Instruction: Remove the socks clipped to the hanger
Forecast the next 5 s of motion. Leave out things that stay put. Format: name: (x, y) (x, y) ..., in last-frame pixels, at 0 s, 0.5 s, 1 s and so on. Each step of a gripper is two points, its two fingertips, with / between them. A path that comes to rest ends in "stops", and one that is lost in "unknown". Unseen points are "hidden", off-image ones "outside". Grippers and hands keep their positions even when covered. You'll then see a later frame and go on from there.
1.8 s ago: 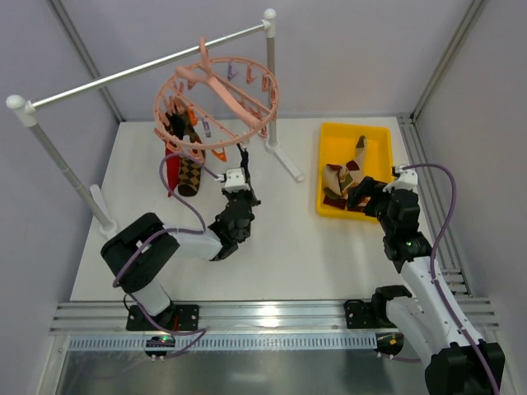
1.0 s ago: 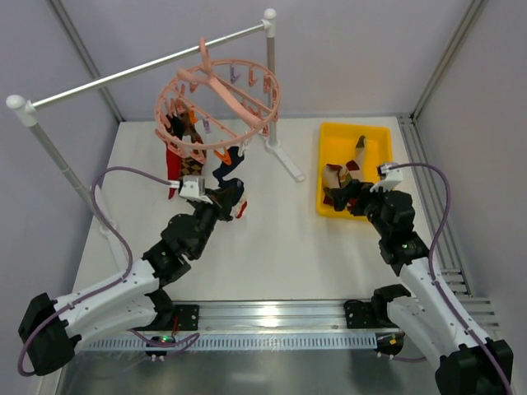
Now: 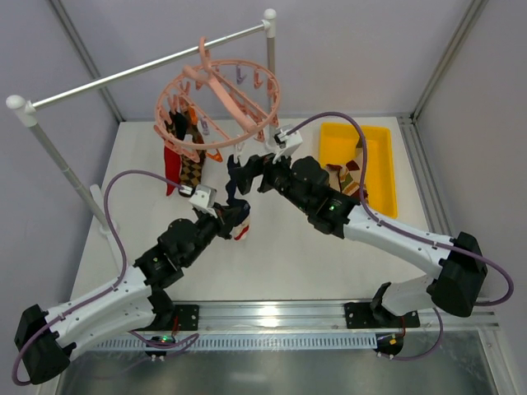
navy Santa sock: (238, 203) (239, 205) (239, 216) (234, 216) (262, 214) (321, 203) (352, 190) (358, 189) stops
robot's left gripper: (239, 206)/(239, 206) (241, 208)/(241, 208) (240, 208)/(240, 208) (232, 209)/(233, 209) (261, 207)/(261, 207) (343, 185)/(343, 185) (361, 161)/(387, 173) (312, 193)/(337, 207) (224, 206)/(251, 211) (143, 205)/(168, 191) (150, 196)/(174, 185)
robot's right gripper: (231, 170)/(257, 160) (221, 153)/(246, 146) (232, 149)/(237, 148) (250, 177)/(276, 169) (312, 179)/(340, 181) (385, 186)/(411, 200) (402, 198)/(428, 215) (398, 198)/(425, 214) (380, 194)/(407, 208) stops

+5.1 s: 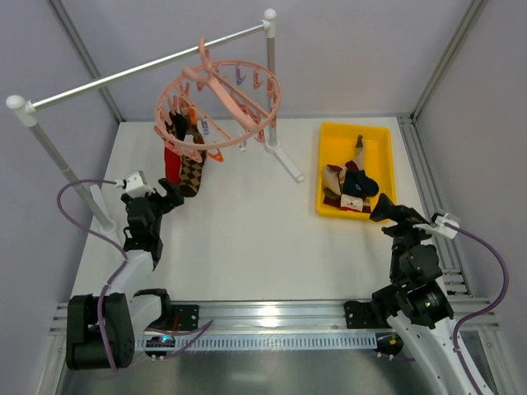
red sock: (172, 165) (172, 165) (179, 169) (201, 182) (229, 205) (229, 212) (230, 213) (230, 214) (232, 217) (236, 231) (231, 232)
brown checkered sock: (191, 163) (191, 163) (193, 162) (194, 165) (191, 185) (206, 194) (207, 196) (207, 196) (208, 196) (208, 194) (211, 190)
navy Santa sock: (179, 136) (179, 136) (179, 137) (180, 144) (182, 164) (193, 181) stops
tan and orange argyle sock: hidden hidden hidden hidden (179, 160) (176, 176) (176, 173) stops
robot's left gripper: (151, 194)/(176, 184) (156, 175)/(182, 170) (174, 167)/(174, 167) (206, 183)/(206, 183) (240, 217)/(240, 218) (232, 221)/(232, 221) (235, 223)/(235, 223) (235, 223)/(235, 223) (237, 225)/(237, 225) (240, 227)/(240, 227) (232, 225)/(232, 225)
robot's right gripper: (383, 194)/(409, 207) (384, 194)/(410, 207) (383, 195)/(410, 208) (358, 195)/(386, 204) (327, 198)/(355, 198) (257, 190)/(285, 176) (212, 170)/(243, 154) (203, 177)/(233, 160) (202, 177)/(229, 161) (215, 165)/(219, 162) (235, 186)/(263, 172)

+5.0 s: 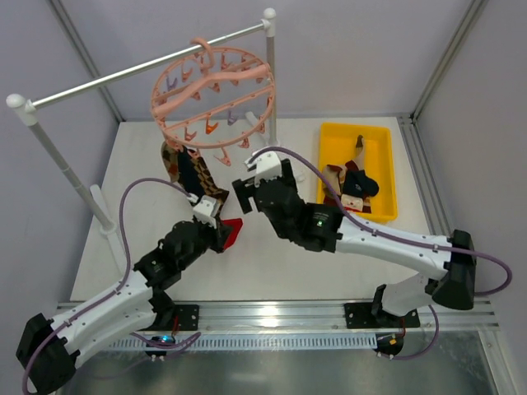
red sock: (231, 232) (278, 228) (339, 201) (365, 177) (374, 171) stops
brown checkered sock: (211, 190) (212, 194) (211, 192) (211, 192) (211, 192) (211, 193) (206, 194) (205, 192) (206, 190) (210, 190) (221, 198)
robot's left gripper: (232, 226)/(232, 226) (284, 223)/(285, 223) (363, 192)/(363, 192) (366, 162)/(390, 177) (348, 181)/(370, 197) (260, 220)/(285, 234) (214, 209)/(243, 205) (204, 201)/(231, 194) (210, 194)/(236, 187) (224, 189)/(225, 189) (232, 197)/(233, 197)
robot's right gripper: (244, 186)/(274, 173) (331, 184)/(361, 187) (404, 189)/(431, 206) (401, 194)/(430, 211) (399, 195)/(427, 211) (373, 189)/(402, 201) (360, 186)/(388, 196) (357, 187)/(385, 195) (356, 187)/(384, 194) (356, 188)/(384, 195) (340, 189)/(368, 194)

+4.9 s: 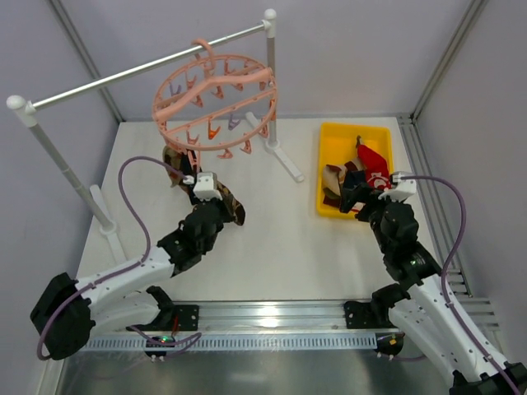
brown checkered sock: (222, 196) (213, 209) (219, 217) (221, 219) (221, 219) (222, 221) (228, 236) (242, 240) (289, 226) (339, 190) (358, 174)
navy Santa sock: (190, 179) (190, 179) (196, 184) (198, 185) (197, 185) (198, 185) (202, 186) (207, 186) (205, 186) (202, 184) (201, 184)
tan and orange argyle sock: (178, 174) (178, 174) (182, 179) stops
robot's left gripper: (231, 194)/(231, 194) (226, 215)/(226, 215) (236, 234)/(236, 234) (237, 233)/(237, 233) (237, 233)/(237, 233) (237, 233)/(238, 233) (236, 232)/(237, 232) (241, 240)/(242, 240) (319, 219)/(320, 219) (376, 161)/(377, 161) (355, 166)/(380, 180)
robot's right gripper: (343, 189)/(370, 195) (298, 191)/(326, 187) (243, 179)/(271, 168) (203, 174)/(231, 161) (188, 171)/(215, 158) (206, 162)/(209, 161) (201, 176)/(223, 165) (251, 182)/(279, 173) (361, 179)/(390, 191) (400, 192)/(427, 210) (399, 194)/(427, 211)

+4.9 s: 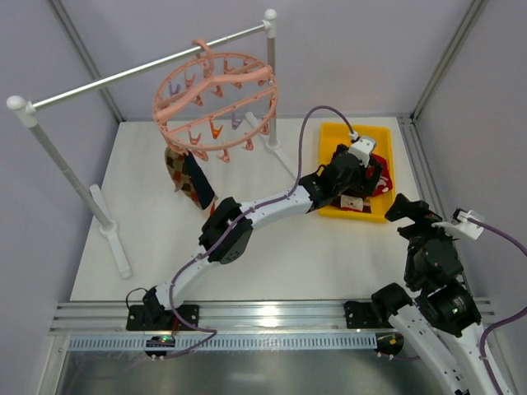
navy Santa sock: (201, 184) (201, 184) (201, 185) (204, 186) (205, 187) (205, 187) (203, 186) (198, 190) (197, 208) (207, 213) (211, 215)
robot's left gripper: (355, 166)/(380, 179) (334, 184)/(358, 199) (288, 220)/(309, 238) (226, 228)/(252, 233) (179, 213)/(204, 205) (195, 200)/(221, 196) (210, 192)/(212, 191) (199, 188)/(199, 188) (204, 216)/(204, 216) (210, 221)/(210, 221) (213, 223)/(213, 223)
robot's right gripper: (400, 194)/(428, 212) (389, 190)/(418, 206) (368, 186)/(397, 199) (358, 184)/(386, 195) (350, 182)/(378, 192) (350, 182)/(378, 192) (354, 182)/(381, 191) (341, 184)/(370, 191) (278, 182)/(309, 178) (197, 173)/(229, 159) (177, 178)/(208, 161)

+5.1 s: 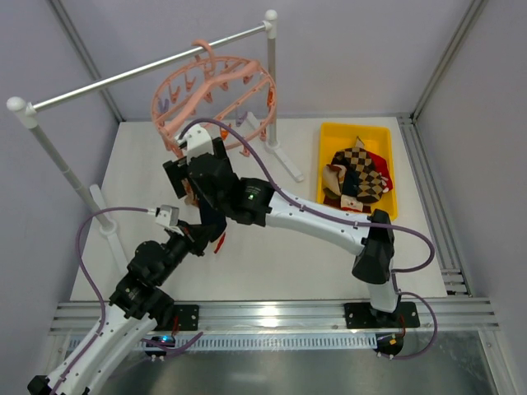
navy Santa sock: (212, 216) (212, 218) (212, 236) (227, 238) (284, 220) (346, 178) (354, 174) stops
robot's left gripper: (215, 224)/(215, 224) (216, 225)/(216, 225) (215, 225)/(215, 225) (226, 234)/(226, 234) (290, 222)/(290, 222) (378, 155)/(378, 155) (355, 164)/(380, 178) (330, 189)/(352, 206) (253, 233)/(275, 248) (190, 216)/(216, 214) (167, 208)/(192, 199)
robot's right gripper: (176, 175)/(207, 159) (194, 162)/(197, 161) (189, 181)/(213, 167) (227, 181)/(256, 171) (335, 174)/(365, 181) (398, 188)/(425, 204) (401, 193)/(429, 210) (388, 188)/(417, 203) (365, 183)/(394, 195) (355, 181)/(383, 191) (349, 181)/(377, 189)

